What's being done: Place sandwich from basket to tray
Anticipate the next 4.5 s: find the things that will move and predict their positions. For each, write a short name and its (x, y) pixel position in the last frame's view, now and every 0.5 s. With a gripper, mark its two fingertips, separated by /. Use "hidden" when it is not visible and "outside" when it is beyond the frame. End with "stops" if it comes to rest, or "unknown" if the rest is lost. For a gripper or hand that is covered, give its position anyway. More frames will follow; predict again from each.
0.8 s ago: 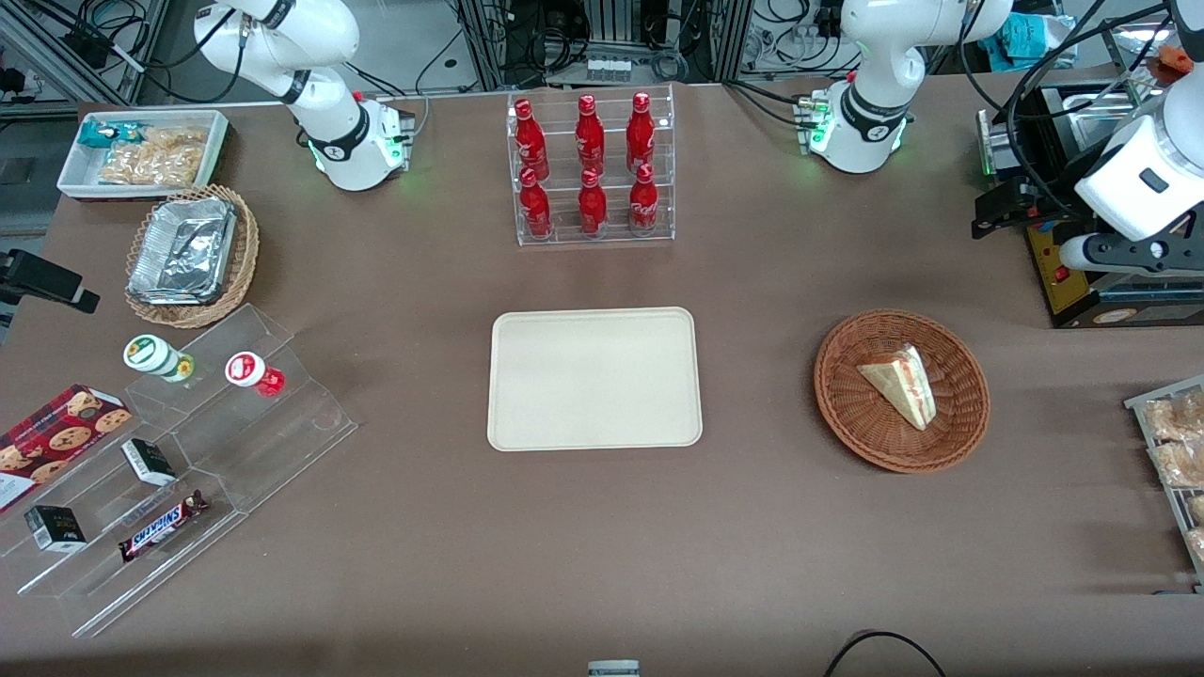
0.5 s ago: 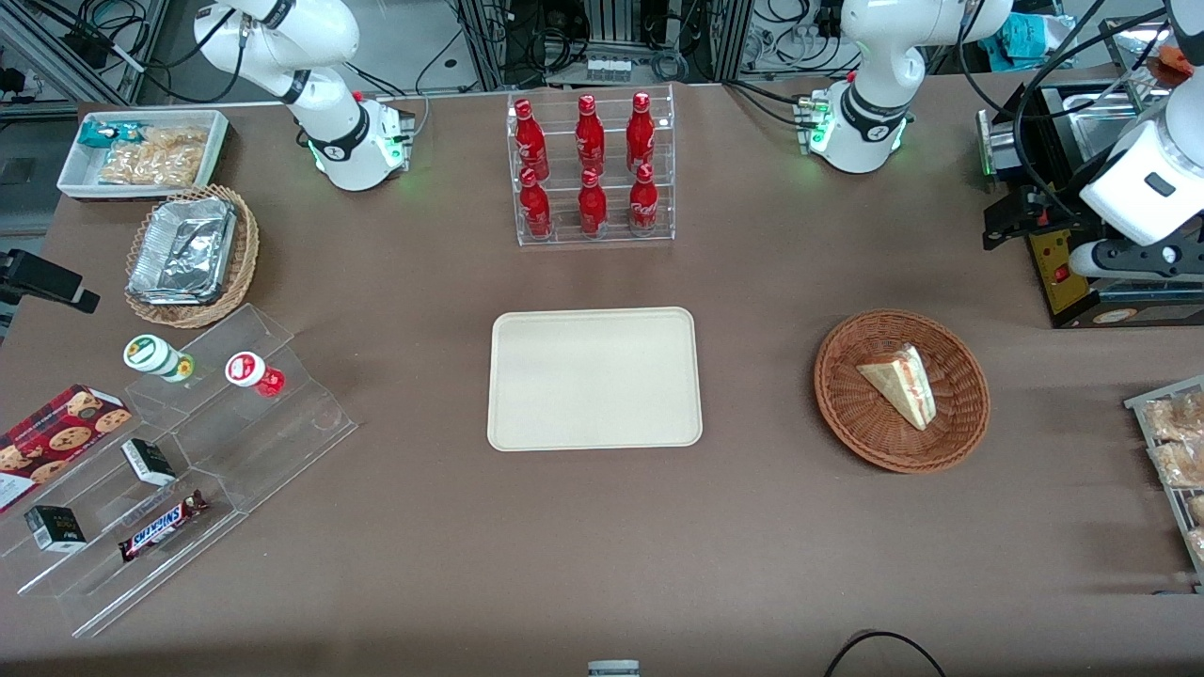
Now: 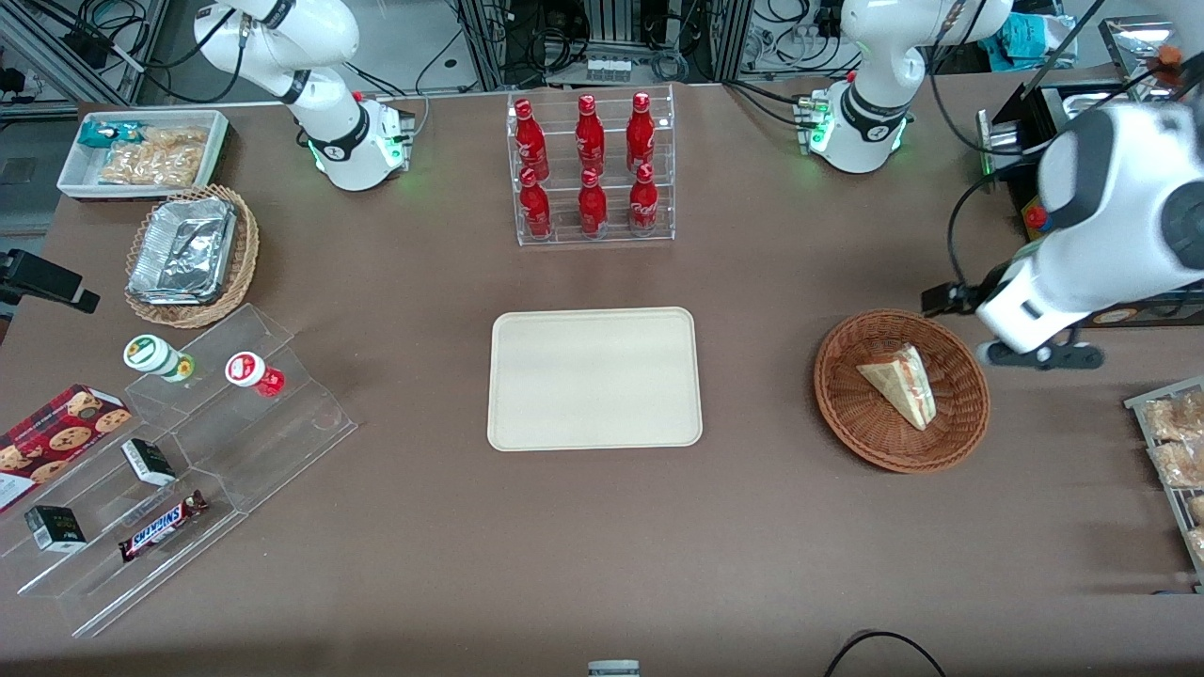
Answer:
wrapped triangular sandwich: (901, 384) (901, 384) (901, 384) (901, 384) (875, 380) (717, 397) (668, 393) (619, 389) (598, 387) (598, 387)
robot gripper: (926, 308)/(939, 295) (896, 350)/(916, 338) (894, 378)/(918, 365) (890, 385)/(916, 372) (864, 370)/(890, 361) (704, 387)/(730, 387) (655, 388)/(682, 388) (606, 389)/(634, 389) (636, 385)/(666, 385) (724, 378)/(758, 378)

